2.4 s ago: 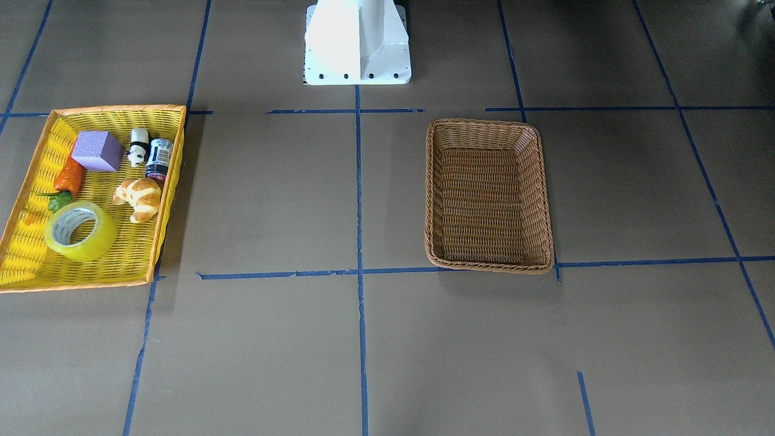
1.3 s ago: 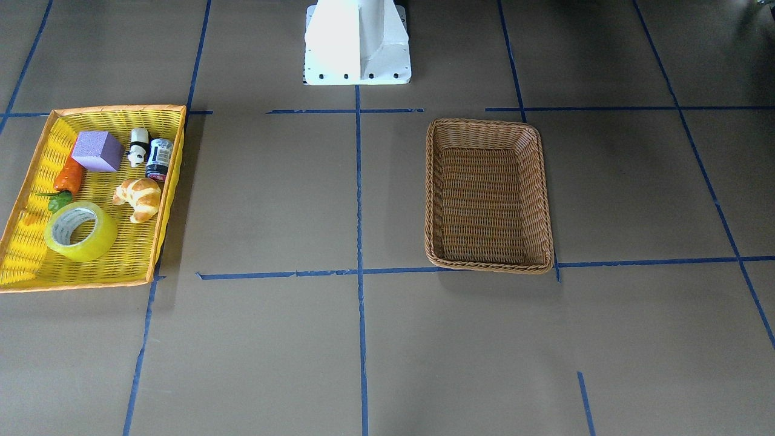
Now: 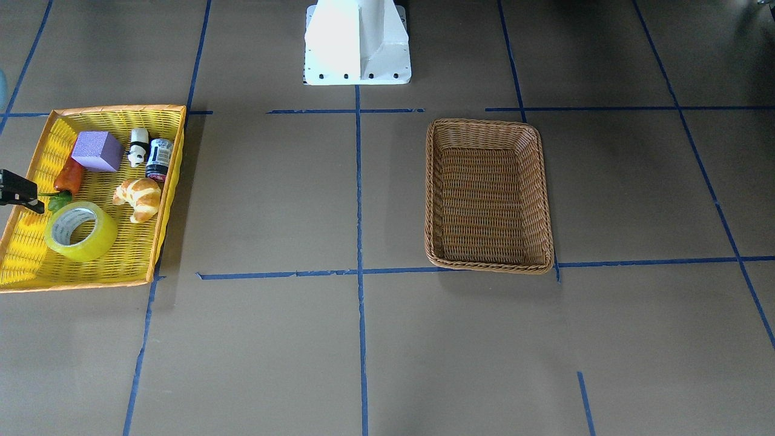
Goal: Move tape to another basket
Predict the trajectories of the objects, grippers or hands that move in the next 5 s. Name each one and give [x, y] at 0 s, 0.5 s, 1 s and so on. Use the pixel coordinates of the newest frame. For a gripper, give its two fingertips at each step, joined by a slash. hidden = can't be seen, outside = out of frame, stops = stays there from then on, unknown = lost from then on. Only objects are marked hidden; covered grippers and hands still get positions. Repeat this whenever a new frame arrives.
yellow tape roll: [81, 231] [81, 231] [81, 231] [85, 225] [89, 217] [167, 173] [242, 111] [265, 64] [286, 18] [288, 2] hidden
robot's left gripper: outside outside outside outside outside [774, 166]/[736, 159] [612, 142]/[578, 128] [471, 95]/[443, 67] [386, 20]/outside outside outside
robot's right gripper: [36, 208]/outside [67, 215]/[22, 229] [72, 221]/[32, 234] [66, 227]/[45, 233] [64, 222]/[55, 226] [145, 176]/[137, 178] [237, 114]/[231, 118] [270, 59]/[266, 65] [285, 19]/[283, 27] outside/[290, 6] outside

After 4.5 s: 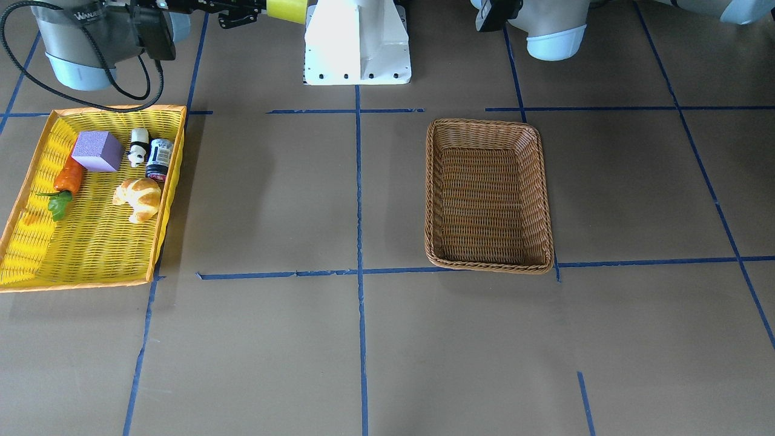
yellow tape roll: [288, 1] hidden hidden hidden hidden hidden hidden hidden [438, 139] [450, 153] [465, 170]
robot's left gripper: outside outside outside outside outside outside outside outside [407, 116]/[407, 116] [460, 180]/[460, 180] [466, 188]/[466, 188]
robot's right gripper: outside/[291, 5] outside outside outside outside outside outside/[301, 5] [267, 9]/[267, 45] [208, 104]/[201, 127] [169, 144]/[153, 161] [168, 148]/[151, 163]

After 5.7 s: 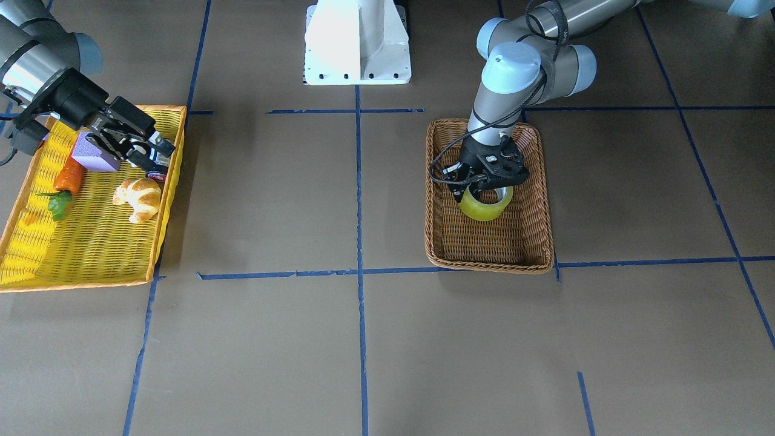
robot's left gripper: [466, 198]/[461, 199] [493, 199]/[464, 200] [614, 198]/[577, 194] outside/[747, 178] outside outside outside outside outside outside outside
robot's right gripper: [171, 153]/[152, 168] [131, 169]/[98, 183] [37, 164]/outside outside outside outside outside outside stops

